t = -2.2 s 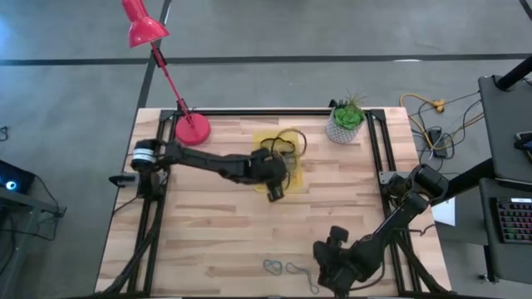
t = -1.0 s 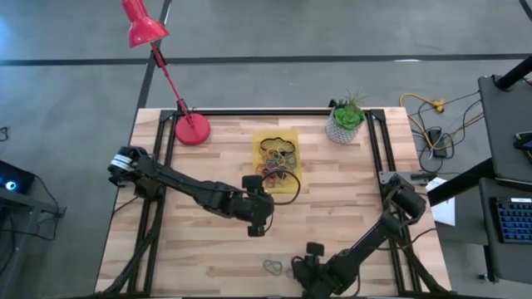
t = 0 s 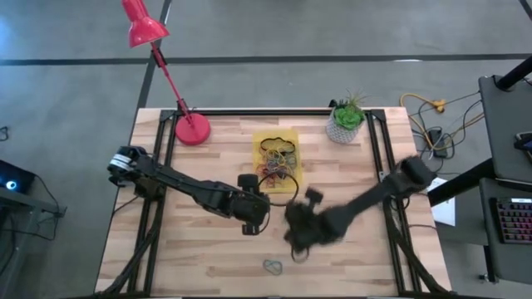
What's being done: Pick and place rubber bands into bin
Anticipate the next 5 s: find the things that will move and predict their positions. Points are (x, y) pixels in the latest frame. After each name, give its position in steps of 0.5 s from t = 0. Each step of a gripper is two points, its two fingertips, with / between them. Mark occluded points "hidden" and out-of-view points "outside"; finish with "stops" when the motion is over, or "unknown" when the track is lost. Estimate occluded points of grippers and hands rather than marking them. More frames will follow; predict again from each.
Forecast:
long grey rubber band: hidden (293, 232) (293, 232) (293, 232) (293, 232) (293, 232) (290, 221) (285, 194) (280, 172) (278, 170) (276, 168)
robot's left gripper: (264, 197)/(265, 210) (255, 197)/(256, 210) (249, 198)/(250, 210) (246, 199)/(248, 212) (245, 199)/(246, 211) (242, 199)/(243, 211) (242, 197)/(244, 210) (242, 202)/(243, 214) (253, 226)/(252, 239) (272, 255)/(267, 268) (273, 256)/(269, 267)
robot's right gripper: (291, 212)/(291, 212) (286, 177)/(286, 177) (292, 230)/(293, 221) (290, 236)/(293, 225) (287, 229)/(291, 221) (291, 223)/(291, 222) (282, 206)/(282, 206) (275, 161)/(277, 160) (291, 198)/(294, 187) (312, 230)/(315, 219) (314, 236)/(318, 225)

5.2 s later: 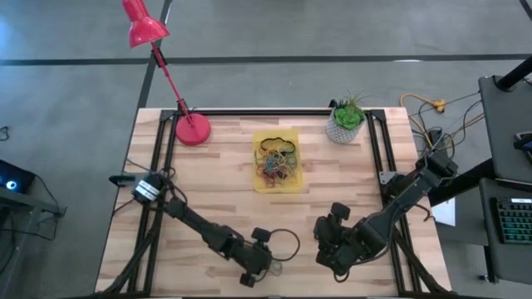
coiled grey rubber band: (273, 267) (274, 267) hidden hidden (268, 159) (264, 157) stops
robot's left gripper: (271, 260)/(269, 267) (263, 270)/(263, 270) (264, 219)/(264, 219) (273, 148)/(274, 151) (274, 154)/(277, 164) (269, 146)/(272, 157) (250, 176)/(249, 187) (220, 176)/(217, 186) (204, 167)/(201, 177) (210, 163)/(211, 171) (212, 166)/(214, 174)
robot's right gripper: (314, 236)/(318, 225) (316, 236)/(320, 225) (322, 236)/(326, 225) (321, 235)/(327, 225) (318, 232)/(325, 223) (313, 234)/(320, 224) (316, 223)/(318, 213) (329, 199)/(327, 191) (337, 179)/(336, 172) (338, 180)/(336, 173) (334, 183)/(334, 176)

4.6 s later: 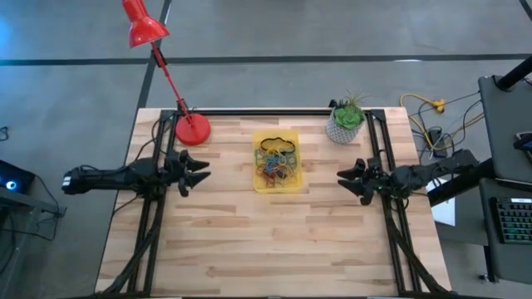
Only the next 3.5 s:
robot's right gripper: (336, 181)/(336, 174) (335, 182)/(335, 175) (341, 196)/(337, 187) stops

